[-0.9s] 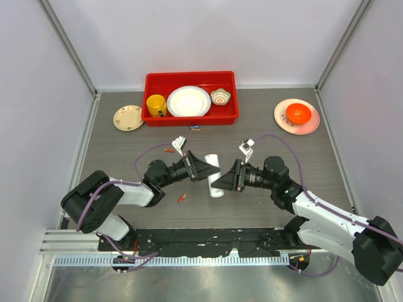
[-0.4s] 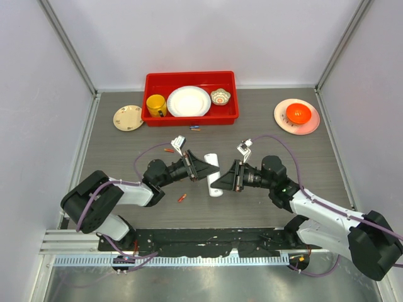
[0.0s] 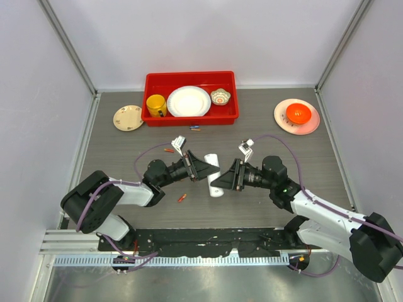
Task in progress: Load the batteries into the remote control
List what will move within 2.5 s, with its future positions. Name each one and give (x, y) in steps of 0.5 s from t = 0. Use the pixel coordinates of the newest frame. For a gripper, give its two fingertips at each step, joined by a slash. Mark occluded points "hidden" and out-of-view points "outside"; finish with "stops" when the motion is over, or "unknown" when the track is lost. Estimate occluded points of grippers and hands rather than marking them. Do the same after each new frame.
white remote control: (214, 176) (213, 174) (218, 170) (255, 154) (250, 155) (247, 156)
robot's left gripper: (219, 169)/(219, 168) (218, 168)/(218, 167) (211, 159)/(211, 153) (179, 164)/(183, 158) (170, 176)/(178, 168) (171, 181)/(179, 172)
robot's right gripper: (211, 183)/(214, 184) (211, 180)/(212, 180) (215, 176)/(218, 176) (261, 162)/(267, 161) (254, 165)/(258, 164) (246, 170)/(258, 165)

